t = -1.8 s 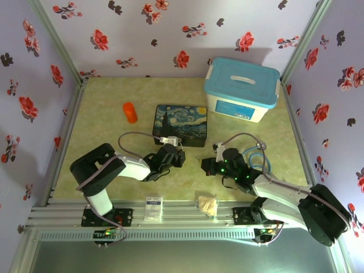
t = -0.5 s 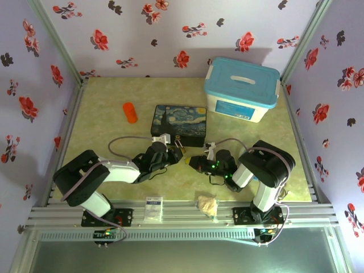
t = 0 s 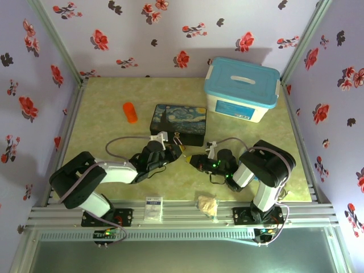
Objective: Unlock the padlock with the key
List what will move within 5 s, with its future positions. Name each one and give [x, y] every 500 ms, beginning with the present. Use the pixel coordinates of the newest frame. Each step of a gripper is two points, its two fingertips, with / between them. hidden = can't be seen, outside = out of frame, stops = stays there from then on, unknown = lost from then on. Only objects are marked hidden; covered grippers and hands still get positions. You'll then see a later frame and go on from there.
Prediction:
brass padlock: [180, 145] [180, 143] [180, 143] [180, 142] [180, 141] [180, 139] stops
small metal key: [186, 157] [187, 154] [187, 153] [187, 151] [188, 149] [187, 147] [189, 146] [189, 146] [189, 147] [189, 145] [189, 144]
robot's left gripper: [181, 149]/[182, 148] [182, 147]/[183, 147] [183, 146]/[183, 146] [183, 146]/[183, 146] [183, 145]/[184, 145] [183, 143]/[184, 143] stops
robot's right gripper: [188, 159]/[188, 159] [188, 155]/[188, 155] [188, 154]/[188, 154] [189, 154]/[189, 154] [190, 151]/[190, 151] [188, 150]/[188, 150] [192, 148]/[192, 148] [190, 149]/[190, 149] [191, 148]/[191, 148] [191, 146]/[191, 146] [190, 143]/[190, 143]

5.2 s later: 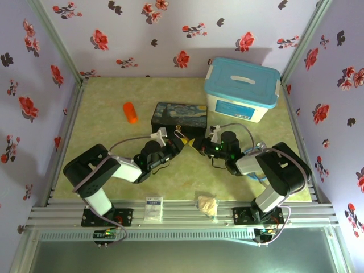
Starry Night tin box: [179, 121] [179, 120] [179, 122] [180, 125] [180, 126] stops
brass padlock: [181, 137] [181, 139] [179, 142] [180, 146] [180, 149] [179, 151] [179, 150] [179, 150] [178, 151] [176, 152] [173, 152]
small metal key: [189, 143] [189, 144] [187, 148] [187, 152] [186, 155] [184, 158] [184, 158] [184, 158] [184, 158] [181, 160] [177, 161]
robot's left gripper: [186, 142]/[186, 142] [187, 144]/[187, 143] [183, 144]/[183, 144] [184, 151]/[185, 151] [183, 154]/[183, 153] [182, 155]/[183, 155] [183, 155]/[183, 155] [182, 155]/[182, 155] [182, 155]/[182, 154] [178, 156]/[179, 156] [174, 157]/[175, 157]
robot's right gripper: [190, 143]/[190, 143] [191, 145]/[191, 145] [187, 144]/[187, 145] [189, 153]/[194, 155] [189, 163]/[196, 159] [186, 163]/[191, 158] [187, 159]/[189, 157] [186, 159]/[186, 159] [185, 160]/[185, 159] [188, 157]/[194, 154] [194, 153]/[201, 152]

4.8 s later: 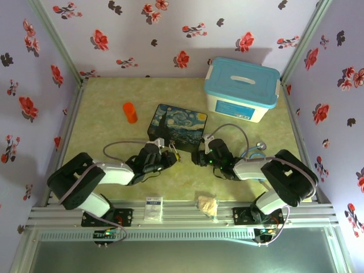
robot's left gripper: [176, 157]/[177, 157] [171, 158]/[172, 158] [168, 158]/[169, 158] [171, 158]/[175, 160] [172, 159]/[179, 161] [153, 142]/[172, 143] [149, 134]/[167, 132] [153, 144]/[168, 142] [155, 150]/[169, 147] stops
robot's right gripper: [193, 154]/[200, 152] [195, 153]/[202, 152] [196, 153]/[202, 152] [197, 154]/[203, 153] [197, 154]/[204, 153] [187, 157]/[202, 153] [177, 156]/[188, 155] [179, 147]/[190, 147] [174, 152]/[182, 152] [173, 153]/[179, 154] [172, 155]/[178, 155]

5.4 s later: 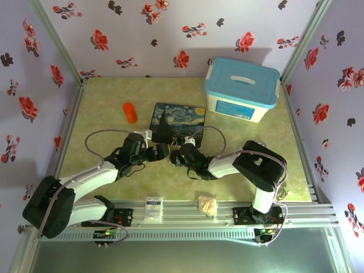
small metal key: hidden [168, 158] [169, 158] [169, 158] [167, 156] [168, 151] [167, 148] hidden hidden hidden hidden
robot's left gripper: [155, 151]/[168, 148] [155, 151]/[168, 148] [156, 152]/[167, 150] [156, 151]/[167, 149] [151, 124]/[165, 124] [149, 126]/[163, 127] stops
robot's right gripper: [172, 155]/[177, 155] [172, 154]/[175, 154] [173, 155]/[175, 155] [176, 155]/[177, 155] [175, 154]/[175, 154] [175, 150]/[175, 150] [179, 146]/[179, 146] [176, 145]/[184, 150] [172, 150]/[184, 152] [167, 148]/[180, 149] [171, 148]/[175, 148]

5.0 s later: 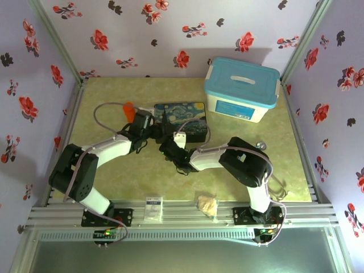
brass padlock: hidden [173, 143] hidden hidden hidden hidden hidden hidden hidden [177, 139] [180, 137]
small metal key: hidden [166, 146] hidden hidden hidden hidden hidden hidden hidden [170, 143] [173, 142]
robot's right gripper: [171, 148]/[175, 148] [175, 149]/[175, 149] [170, 148]/[183, 149] [169, 146]/[183, 146] [179, 151]/[191, 150] [178, 149]/[193, 150] [171, 144]/[183, 145] [172, 145]/[179, 145] [173, 144]/[177, 144] [175, 142]/[177, 143] [178, 140]/[178, 140]

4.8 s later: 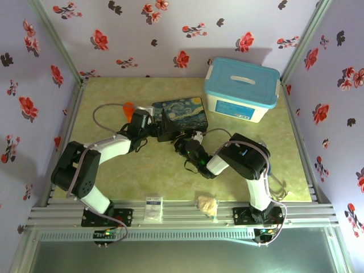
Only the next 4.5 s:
brass padlock: [179, 138] [183, 136] [188, 134] [193, 140] [199, 146] [211, 152] [222, 159] [226, 161] stops
small metal key: [171, 143] [175, 140] [179, 138] [186, 145] [192, 152] [208, 159] [221, 167] [226, 170] stops
robot's left gripper: [151, 125]/[162, 125] [151, 124]/[162, 124] [152, 124]/[163, 124] [152, 124]/[163, 124] [148, 126]/[161, 125] [142, 124]/[157, 124] [143, 131]/[157, 131] [131, 129]/[149, 128] [99, 135]/[120, 132] [89, 135]/[109, 130]
robot's right gripper: [177, 141]/[178, 141] [179, 138]/[179, 139] [185, 137]/[185, 138] [191, 139]/[191, 139] [196, 148]/[196, 148] [211, 156]/[212, 156] [222, 162]/[228, 163] [223, 149]/[241, 150] [249, 132]/[270, 137] [250, 128]/[269, 134]

